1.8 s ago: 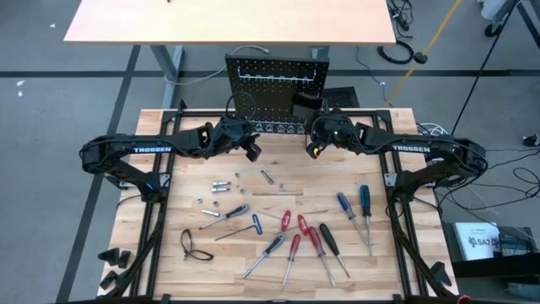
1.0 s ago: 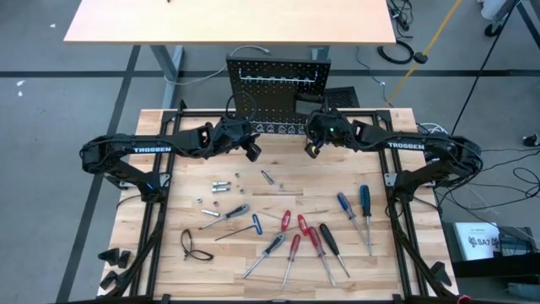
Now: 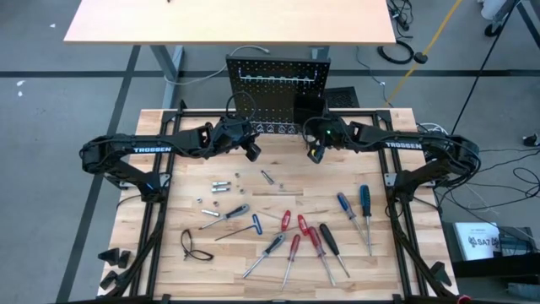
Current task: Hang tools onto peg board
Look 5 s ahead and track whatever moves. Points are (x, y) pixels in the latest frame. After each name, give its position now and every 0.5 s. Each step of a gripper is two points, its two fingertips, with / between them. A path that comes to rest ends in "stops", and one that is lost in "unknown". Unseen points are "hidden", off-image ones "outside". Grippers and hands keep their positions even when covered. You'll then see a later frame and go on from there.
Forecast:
black-handled screwdriver: (334, 249) (334, 249) (334, 249) (334, 249) (334, 249) (334, 249) (334, 249) (334, 249) (334, 249) (324, 231) (306, 200)
robot's left gripper: (253, 129)/(258, 134) (253, 128)/(258, 134) (256, 133)/(260, 138) (257, 154)/(261, 159) (256, 183)/(259, 189) (248, 205)/(248, 212) (245, 202)/(245, 209) (249, 198)/(251, 204) (250, 196)/(251, 203) (250, 199)/(251, 206) (265, 174)/(265, 180)
robot's right gripper: (306, 143)/(313, 133) (311, 158)/(317, 147) (322, 170)/(327, 159) (326, 182)/(327, 170) (321, 183)/(324, 174) (316, 208)/(324, 202) (314, 233)/(323, 226) (327, 241)/(337, 234) (323, 244)/(333, 236) (324, 233)/(329, 230) (295, 195)/(298, 190)

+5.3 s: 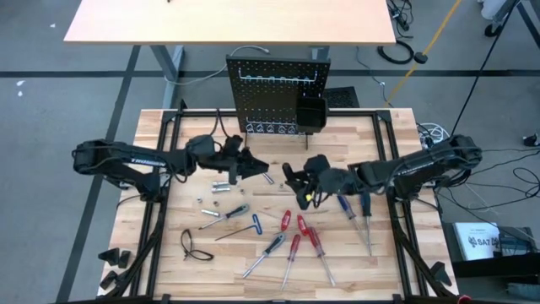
black-handled screwdriver: (292, 182) (285, 177) (285, 177) (285, 177) (283, 171) (279, 156) (275, 129) (276, 115) (280, 116) (283, 118) (285, 120)
robot's left gripper: (269, 167)/(268, 171) (279, 167)/(280, 175) (287, 164)/(291, 173) (288, 166)/(290, 172) (288, 166)/(289, 171) (276, 148)/(279, 151) (267, 107)/(271, 110) (275, 103)/(279, 107) (279, 105)/(283, 109) (282, 110)/(286, 114) (286, 112)/(290, 117)
robot's right gripper: (286, 181)/(289, 176) (283, 180)/(285, 174) (283, 179)/(285, 174) (283, 179)/(284, 174) (282, 182)/(286, 170) (310, 170)/(319, 155) (321, 171)/(331, 159) stops

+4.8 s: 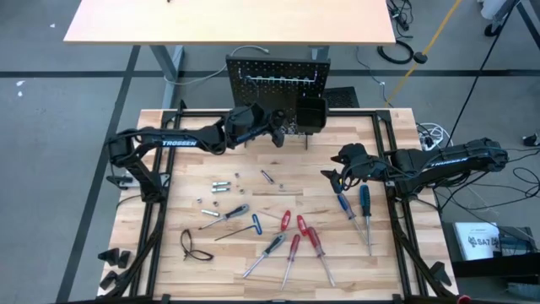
robot's left gripper: (284, 111)/(288, 116) (288, 114)/(292, 119) (287, 115)/(293, 122) (286, 113)/(294, 124) (285, 119)/(293, 130) (287, 123)/(290, 128) (288, 113)/(291, 118) stops

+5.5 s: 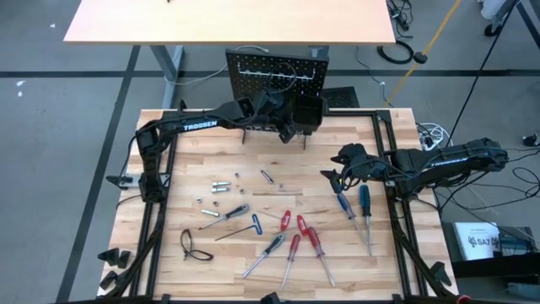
robot's left gripper: (290, 118)/(293, 122) (282, 120)/(291, 133) (277, 126)/(283, 140) (265, 145)/(269, 162) (237, 169)/(242, 185) (224, 198)/(228, 212) (230, 198)/(233, 214) (235, 188)/(239, 202) (239, 188)/(244, 196) (247, 202)/(251, 213) (233, 208)/(236, 223)
robot's right gripper: (321, 171)/(330, 160) (321, 171)/(330, 160) (321, 171)/(330, 160) (321, 172)/(330, 161) (312, 177)/(322, 168) (282, 196)/(290, 186) (277, 207)/(287, 196) (289, 218)/(300, 206) (301, 232)/(308, 216) (302, 239)/(308, 222) (281, 230)/(289, 214)

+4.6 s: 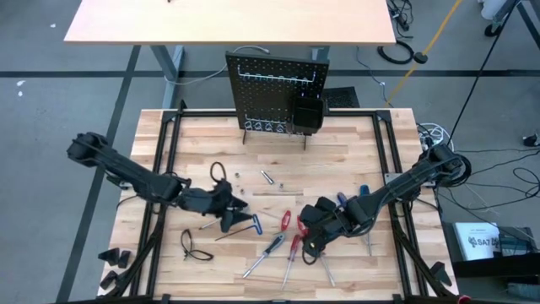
blue-gray nut driver: (226, 216) (226, 216) (226, 216) (226, 216) (226, 216) (226, 216) (226, 216) (226, 216) (226, 215) (235, 214) (240, 197)
robot's left gripper: (248, 205)/(252, 217) (229, 205)/(232, 220) (234, 204)/(236, 221) (247, 194)/(252, 209) (237, 198)/(242, 213) (224, 202)/(228, 218) (228, 205)/(230, 222) (229, 210)/(231, 225) (229, 211)/(230, 220) (239, 215)/(239, 218) (243, 197)/(244, 200)
robot's right gripper: (298, 238)/(305, 221) (276, 229)/(285, 215) (280, 229)/(289, 217) (322, 220)/(330, 204) (296, 222)/(302, 205) (285, 212)/(294, 197) (297, 213)/(308, 200) (298, 214)/(309, 200) (298, 214)/(309, 201) (292, 215)/(303, 202) (283, 212)/(293, 198)

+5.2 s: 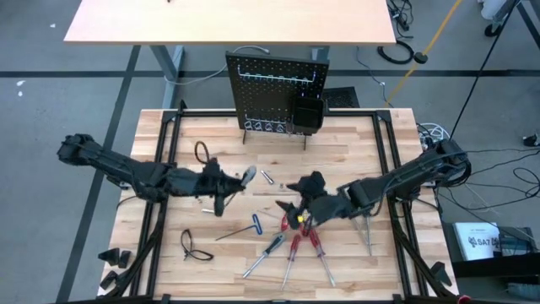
black pegboard stand: (277, 95) (277, 95) (277, 95) (277, 95) (277, 95) (277, 95) (277, 95) (277, 95) (279, 96) (285, 103) (290, 111)
black plastic bin: (308, 115) (308, 115) (308, 115) (308, 115) (308, 115) (308, 115) (308, 115) (308, 115) (311, 115) (322, 116) (333, 117)
black-handled screwdriver: (289, 126) (289, 126) (289, 126) (289, 126) (289, 126) (289, 126) (289, 126) (289, 126) (292, 127) (301, 129) (311, 132)
blue-gray nut driver: (240, 186) (246, 178) (251, 171) (260, 164) (266, 156) (274, 148) (278, 148) (283, 148) (287, 153) (302, 159) (321, 160)
robot's left gripper: (245, 183)/(245, 186) (250, 174)/(250, 177) (255, 167)/(255, 170) (264, 162)/(264, 165) (266, 156)/(266, 159) (254, 145)/(258, 157) (230, 107)/(236, 116) (217, 84)/(223, 90) (234, 86)/(234, 86) (247, 107)/(247, 107) (257, 136)/(257, 136)
robot's right gripper: (275, 199)/(285, 185) (266, 169)/(271, 157) (260, 156)/(269, 143) (257, 150)/(265, 138) (261, 145)/(265, 140) (279, 133)/(283, 127) (291, 125)/(295, 120) (287, 130)/(292, 126) (286, 139)/(290, 135) (298, 148)/(303, 144) (332, 147)/(338, 144)

